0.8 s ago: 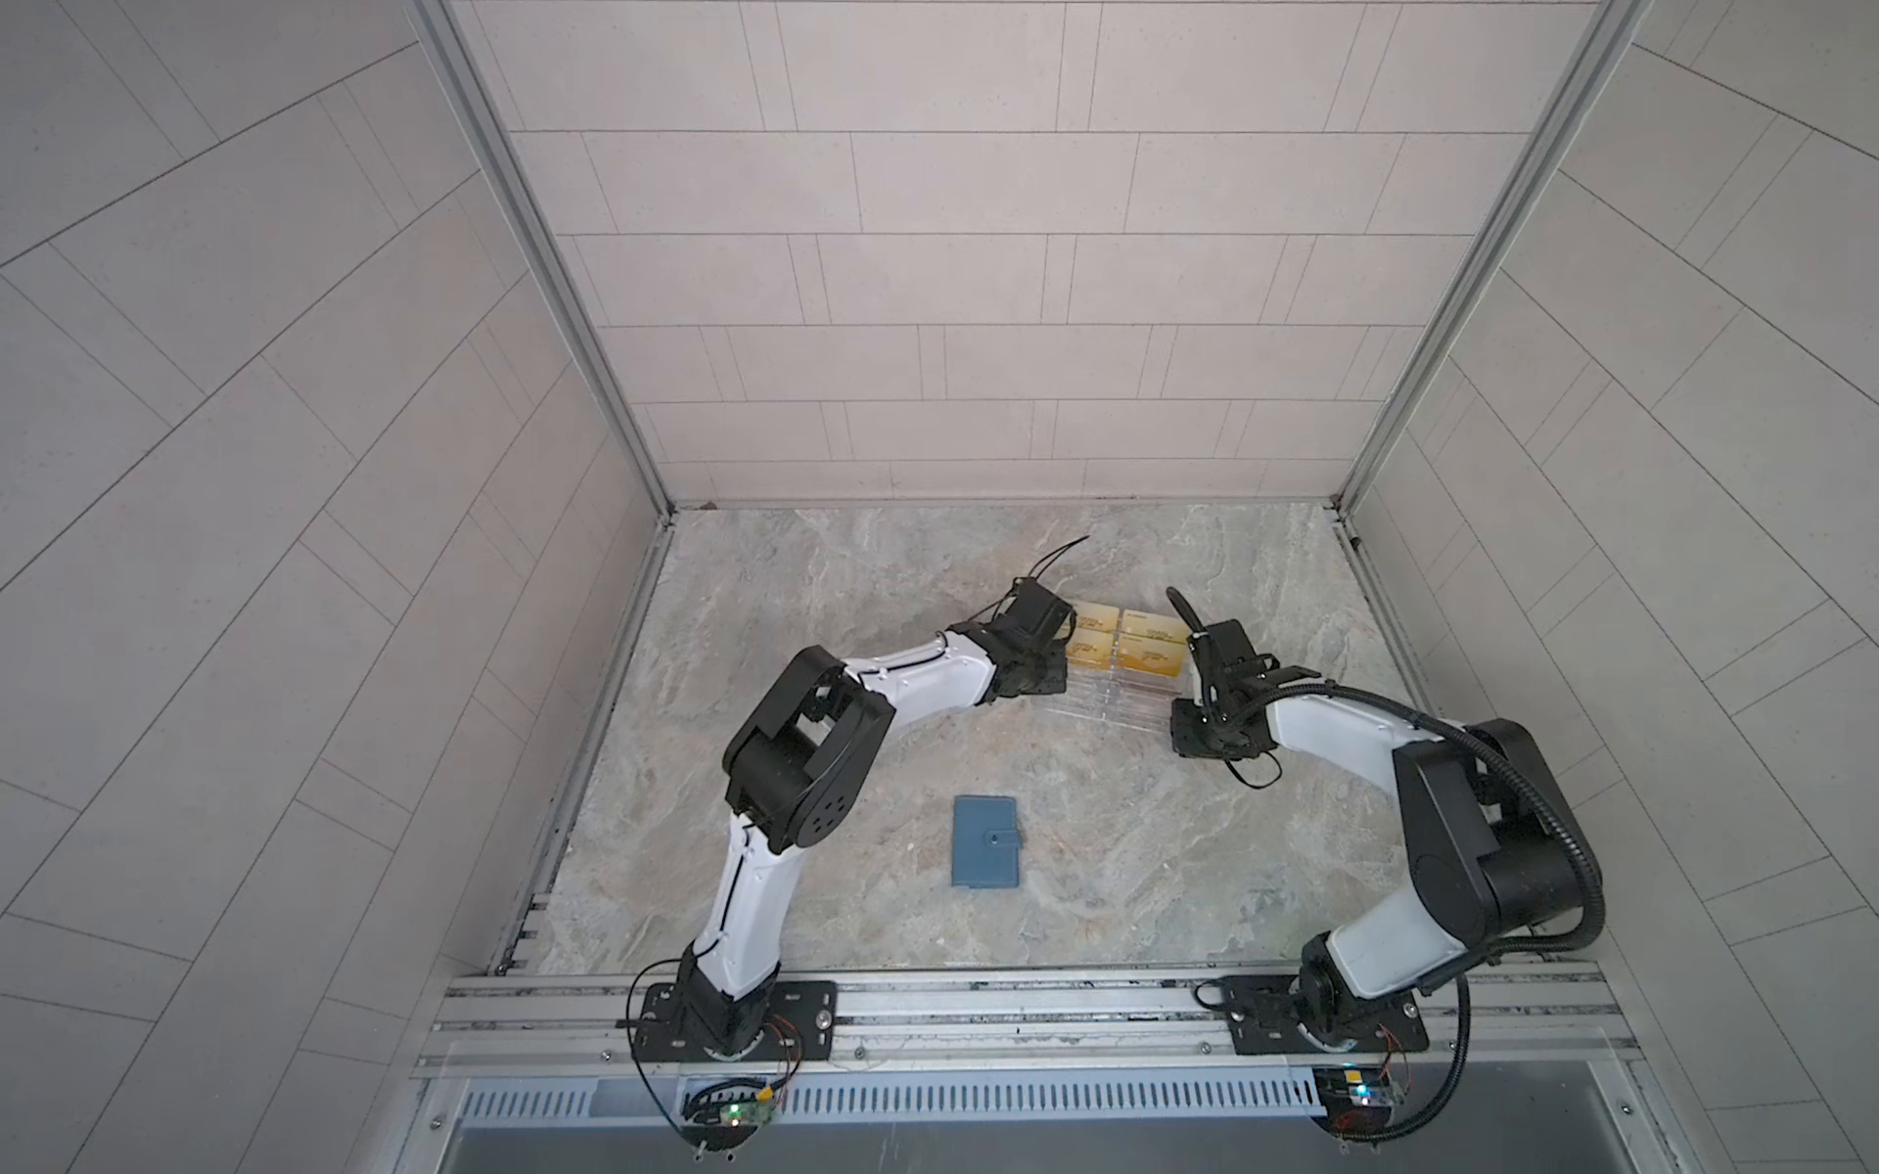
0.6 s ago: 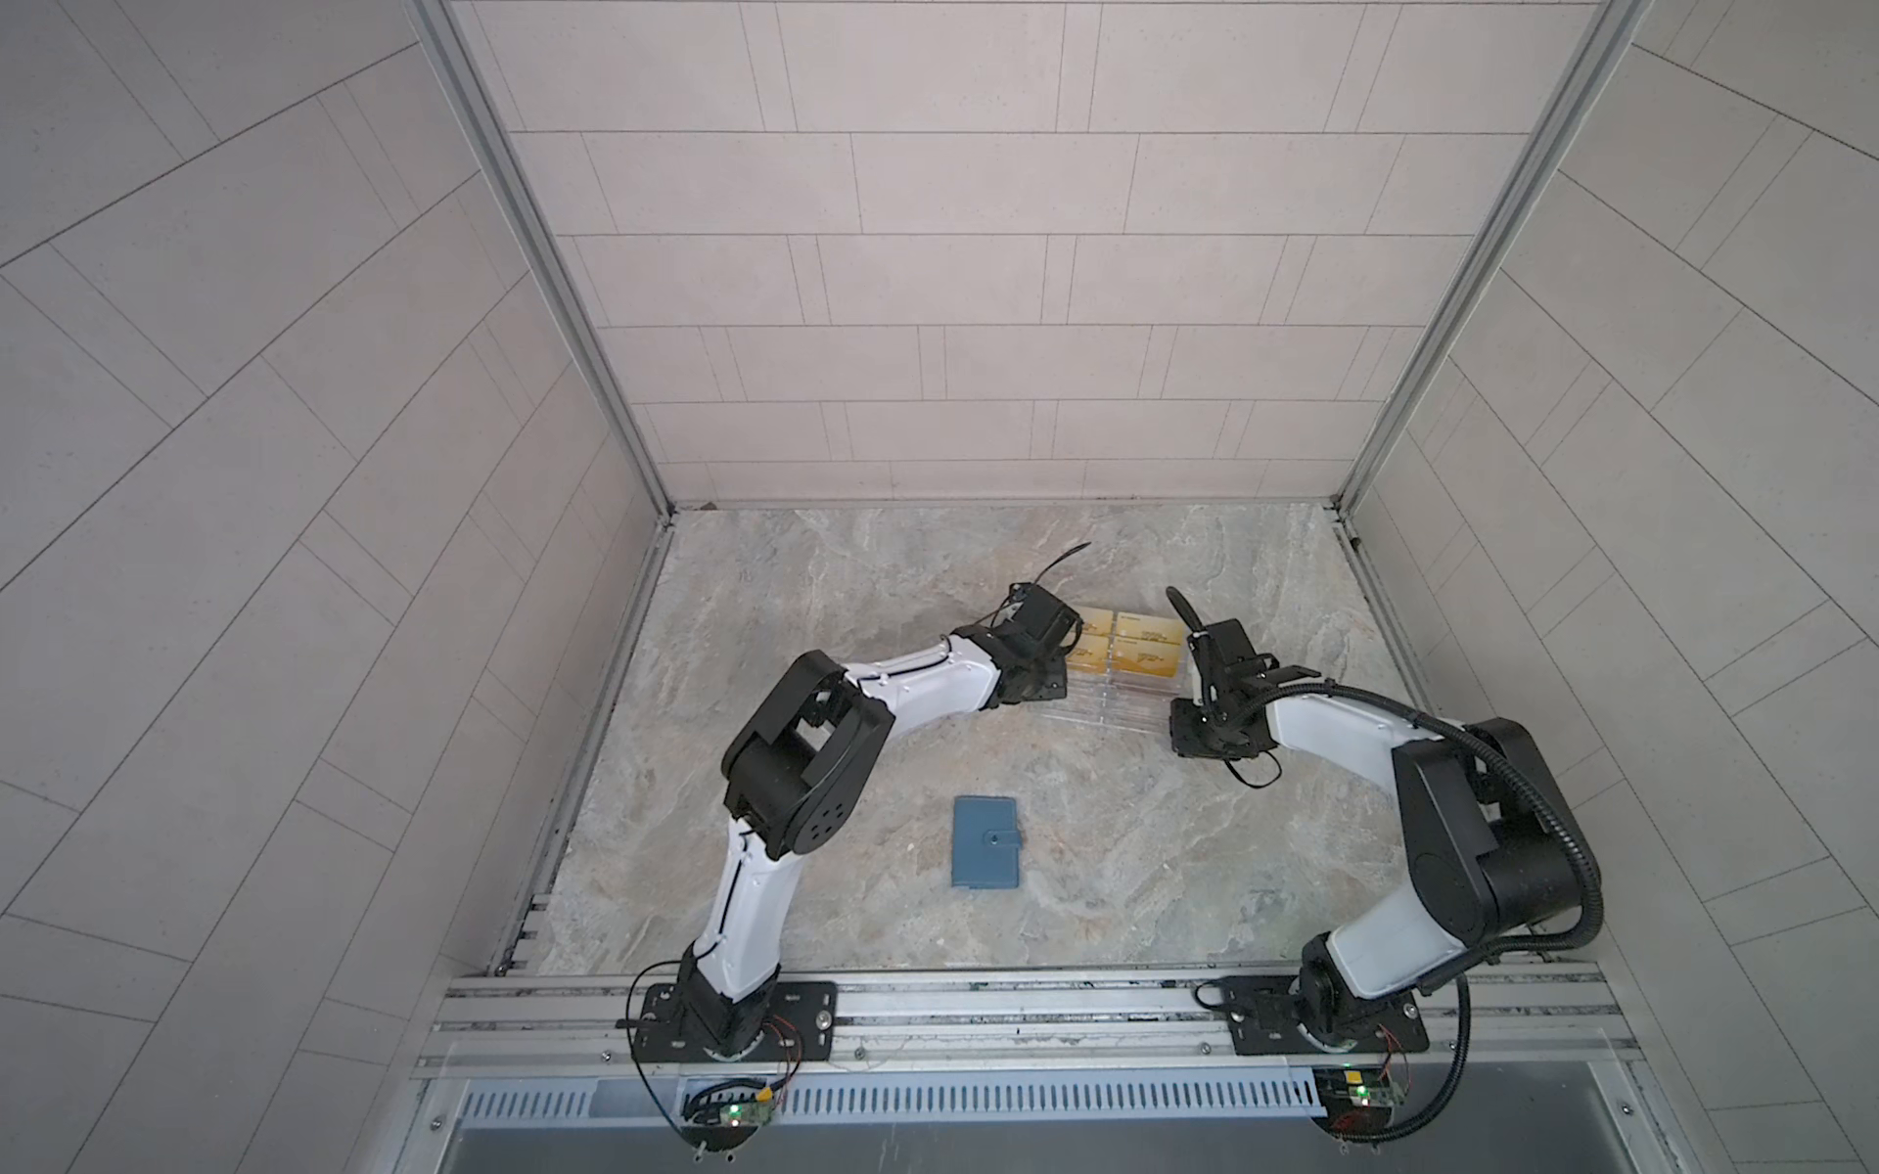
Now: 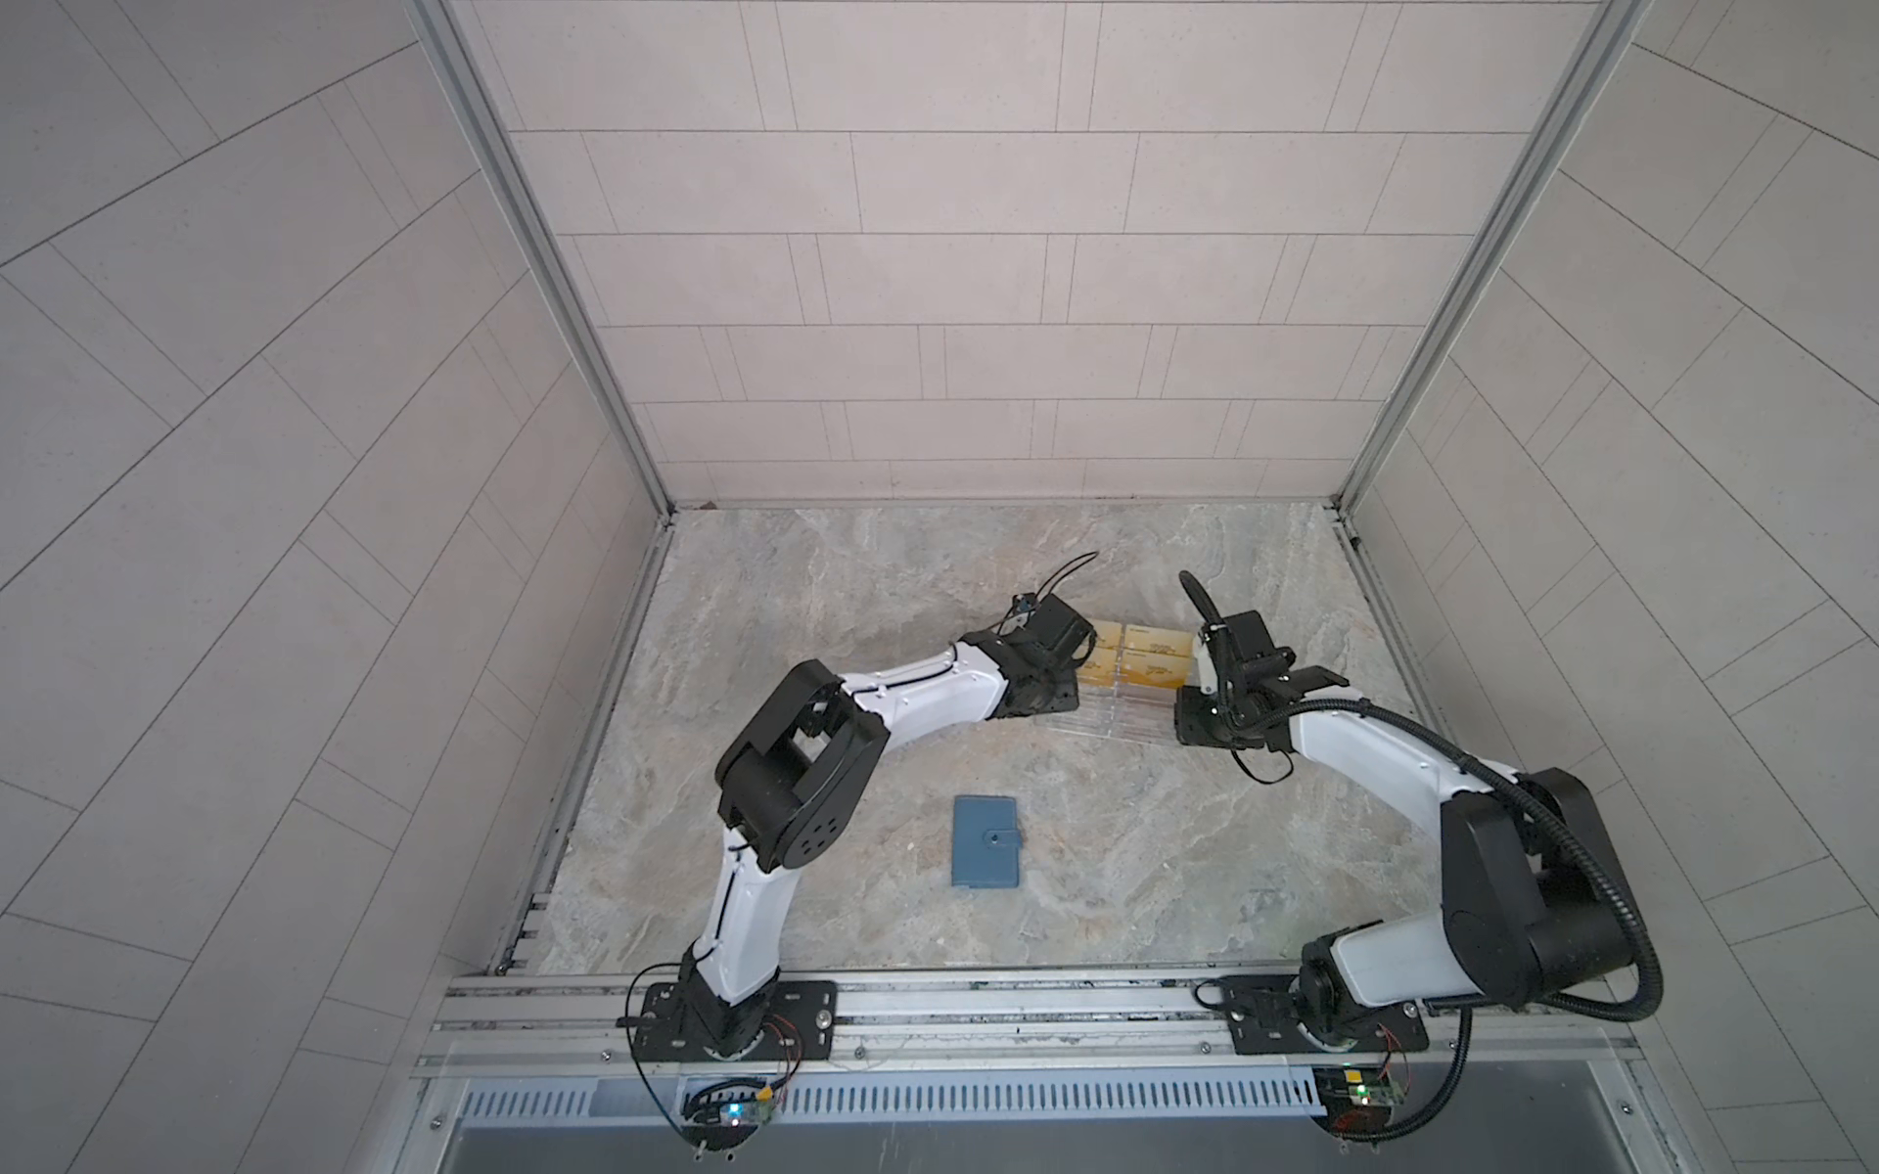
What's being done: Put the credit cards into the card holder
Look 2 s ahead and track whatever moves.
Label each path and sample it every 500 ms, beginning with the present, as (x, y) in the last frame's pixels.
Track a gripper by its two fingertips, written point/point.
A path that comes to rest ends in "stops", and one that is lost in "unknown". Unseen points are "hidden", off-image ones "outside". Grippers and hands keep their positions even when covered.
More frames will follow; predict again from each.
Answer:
left gripper: (1048, 657)/(1075, 687) (943, 637)/(983, 672) (805, 664)/(872, 676) (727, 673)/(808, 668) (731, 662)/(810, 654)
right gripper: (1186, 713)/(1207, 681) (1210, 684)/(1248, 643) (1222, 693)/(1283, 676) (1224, 687)/(1299, 686) (1216, 678)/(1293, 676)

